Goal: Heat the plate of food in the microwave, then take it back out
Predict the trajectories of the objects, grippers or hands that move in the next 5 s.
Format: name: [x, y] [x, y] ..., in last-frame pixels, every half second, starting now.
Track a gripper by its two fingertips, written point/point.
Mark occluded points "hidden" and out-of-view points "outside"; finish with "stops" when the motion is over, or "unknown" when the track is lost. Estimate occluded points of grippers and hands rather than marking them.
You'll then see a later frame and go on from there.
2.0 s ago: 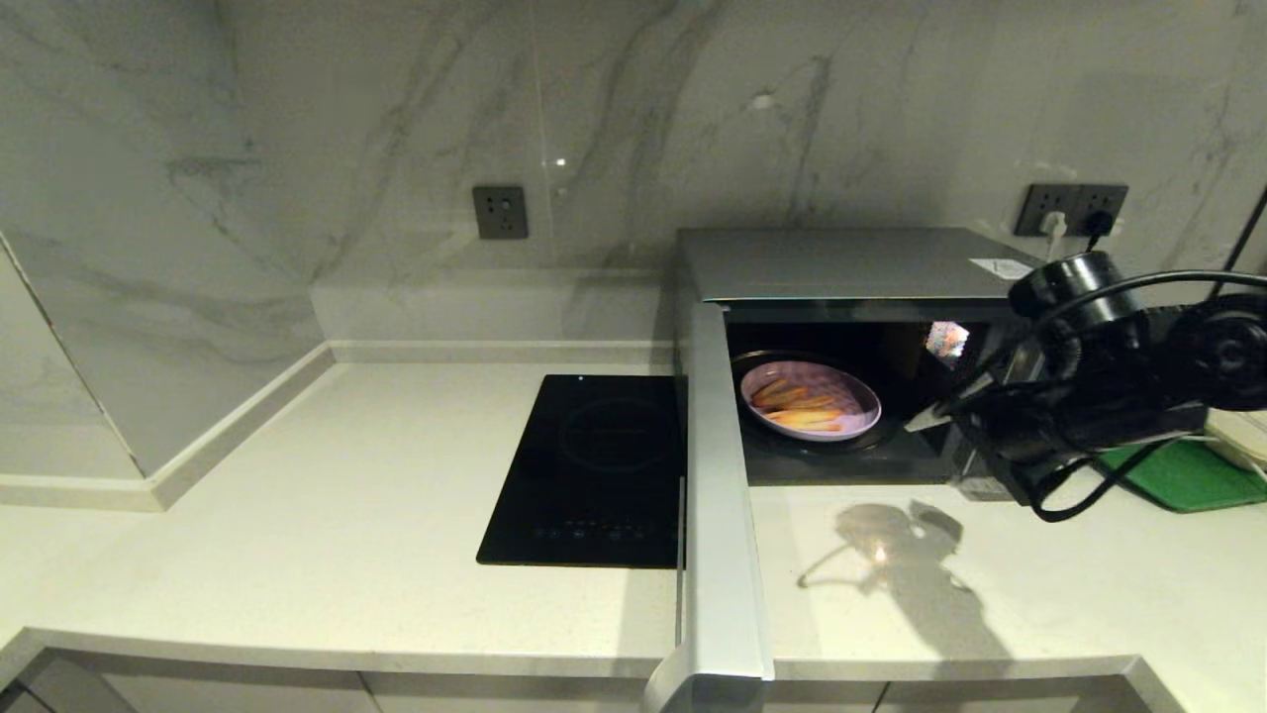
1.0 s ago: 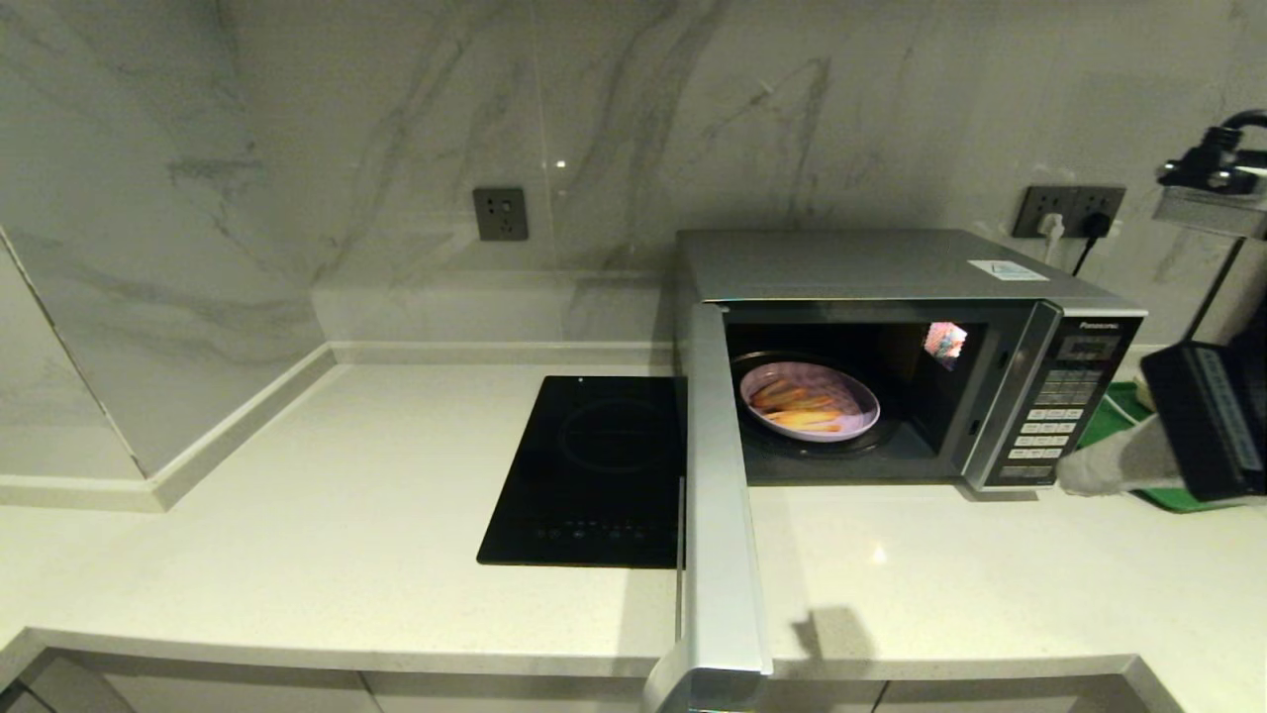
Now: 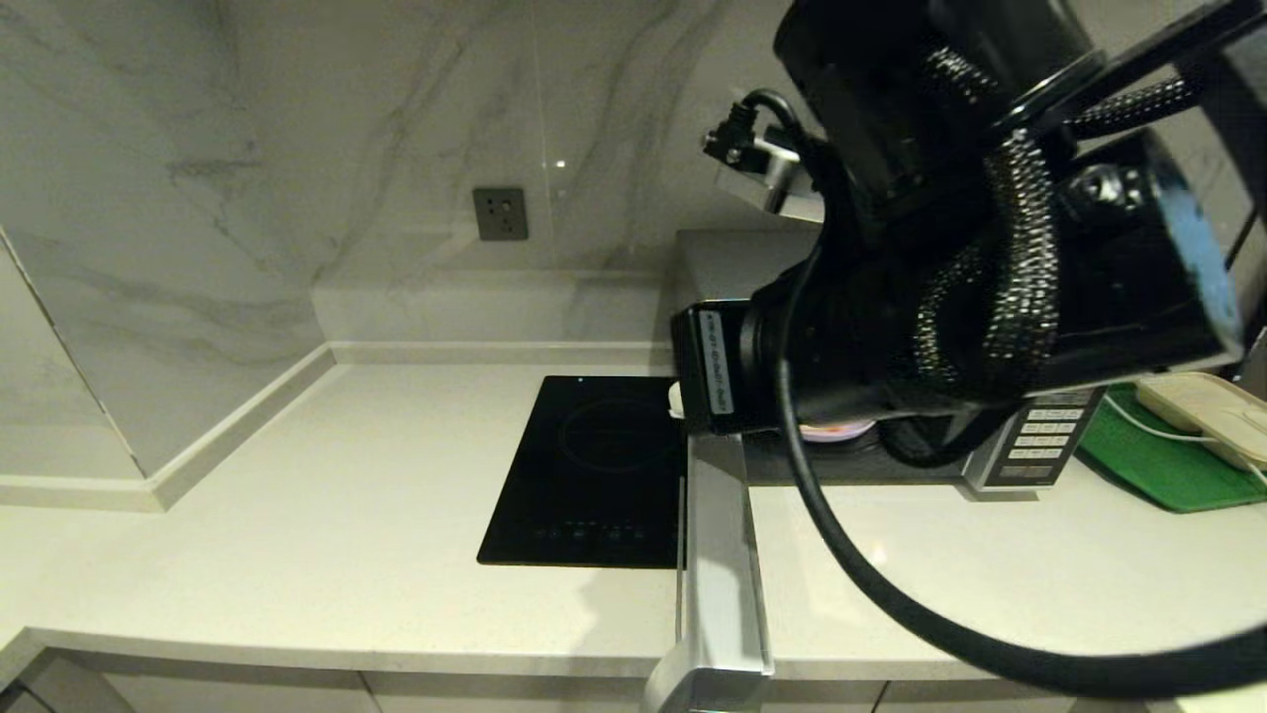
silver-framed microwave door: [719, 523] [741, 530] [762, 537] [793, 537] [858, 507] [918, 477] [903, 440] [886, 417] [878, 407] stops
robot's right gripper: [660, 396]/[663, 396] [651, 417]/[654, 416] [662, 447]/[666, 447] [720, 442]/[723, 442] [856, 418]/[859, 418] [945, 404]/[949, 405] [1028, 383]/[1031, 384] [984, 364]/[986, 365] [972, 352]/[974, 354] [969, 329]/[970, 331] [963, 326]/[965, 327]

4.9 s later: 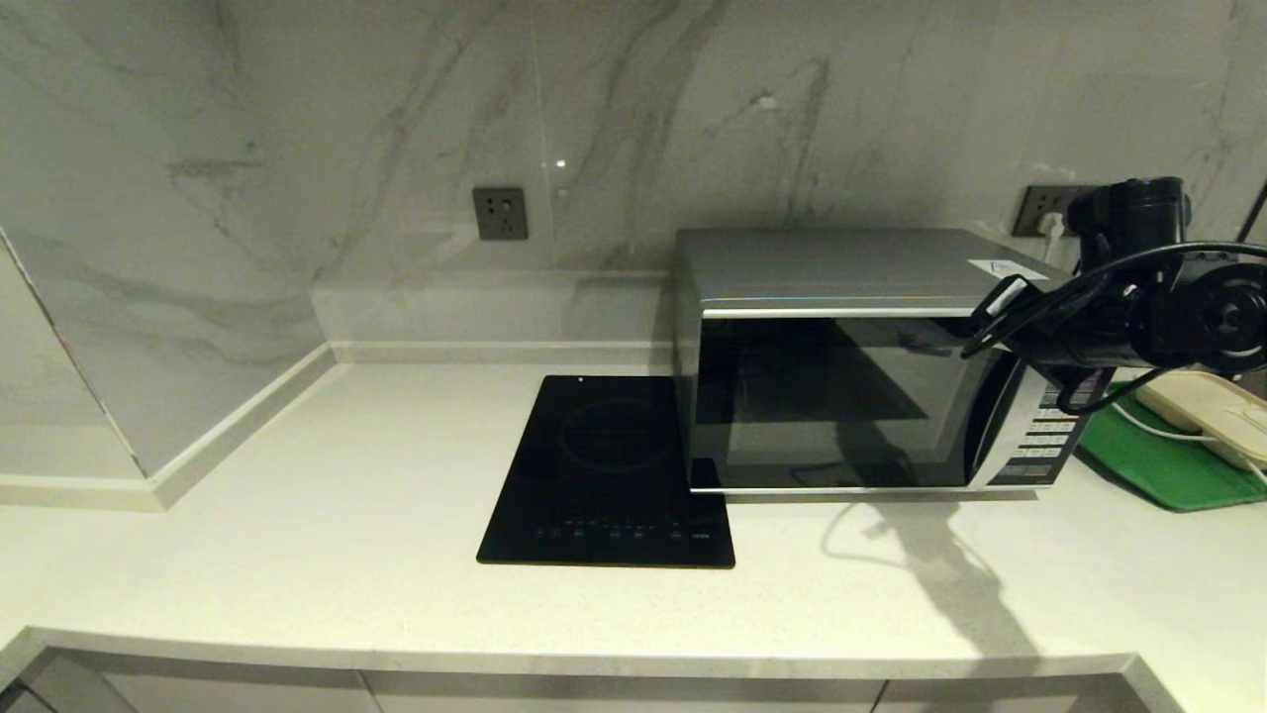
robot's right gripper: [962, 323]/[964, 325] [985, 352]/[987, 354] [1135, 401]/[1137, 403] [1126, 491]/[1127, 492] [1038, 488]/[1039, 490] [1016, 482]/[1017, 484] [1018, 474]/[1019, 476] [1017, 471]/[1018, 472] [1018, 467]/[1018, 468] stops

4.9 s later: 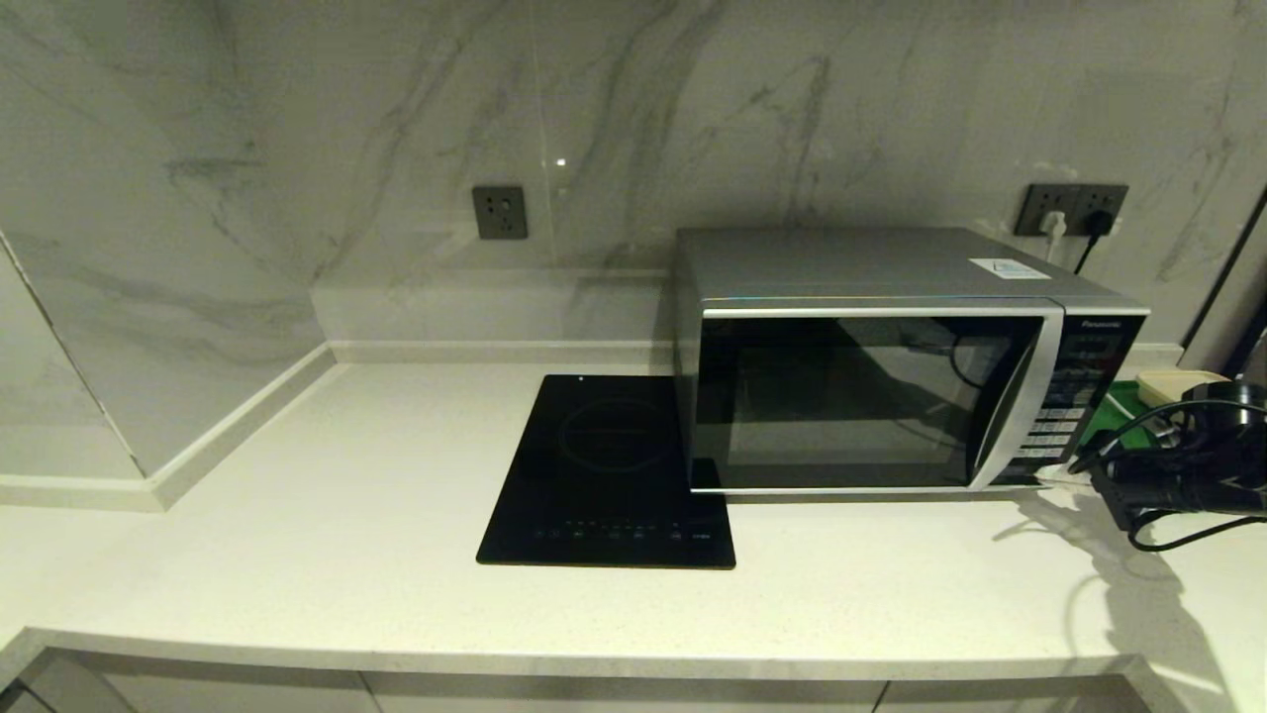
robot's right gripper: [1020, 462]/[1021, 463] [1021, 465]/[1022, 466] [1042, 491]/[1043, 493] [1156, 445]/[1157, 446] outside outside outside outside outside outside outside

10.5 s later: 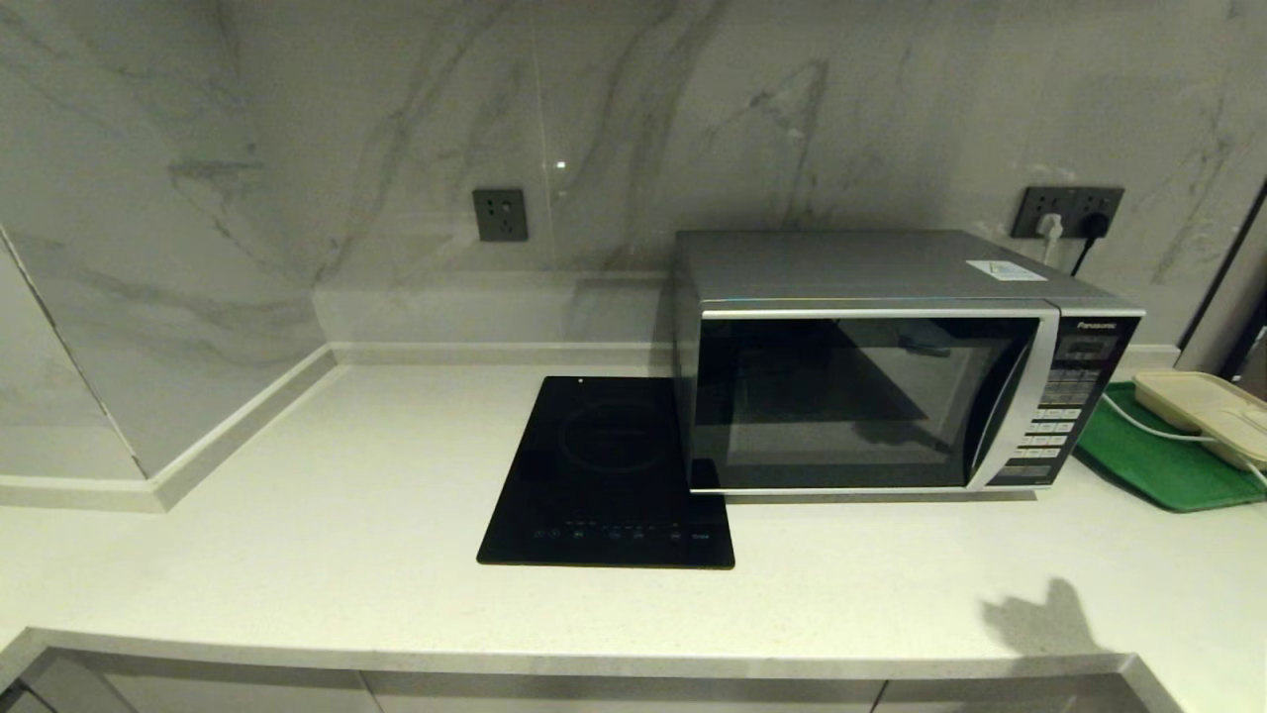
robot's right gripper: outside [1078, 358]/[1092, 359] [985, 410]/[1061, 424] [987, 402]/[1077, 423] [974, 389]/[1065, 412] [994, 390]/[1085, 417] [1010, 393]/[1104, 424] [1024, 420]/[1127, 458] [946, 415]/[1043, 439] [1041, 333]/[1060, 341] [1016, 247]/[1018, 249]

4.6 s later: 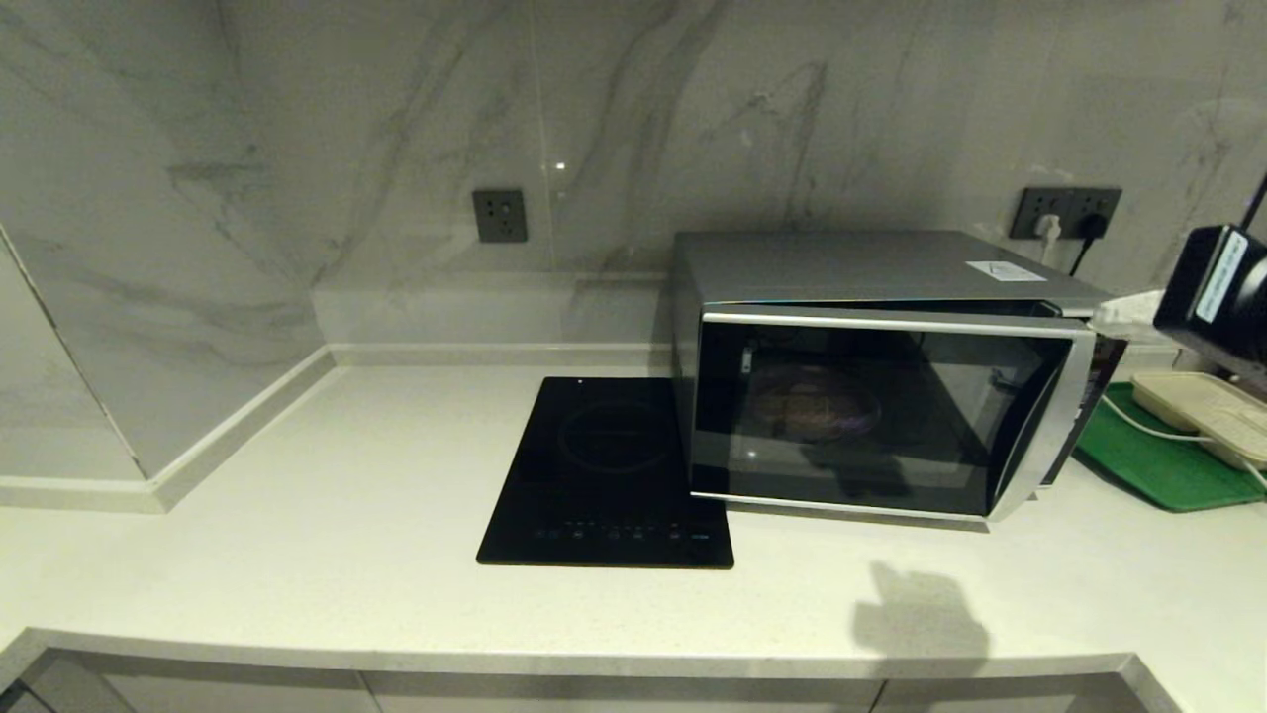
silver-framed microwave door: [885, 412] [885, 412] [885, 412] [885, 412] [881, 410] [892, 421] [909, 444] [925, 467] [926, 483] [897, 510] [848, 531]
robot's right gripper: [1061, 307]/[1064, 309] [999, 247]/[1001, 249] [989, 272]/[991, 274] [1012, 289]/[1013, 291] [1008, 303]/[1010, 305] [1021, 311]/[1023, 313] [1113, 335]/[1116, 337] [1125, 338]/[1128, 340] [1083, 382]/[1086, 383] [1032, 401]/[1035, 402] [972, 452]/[974, 452]

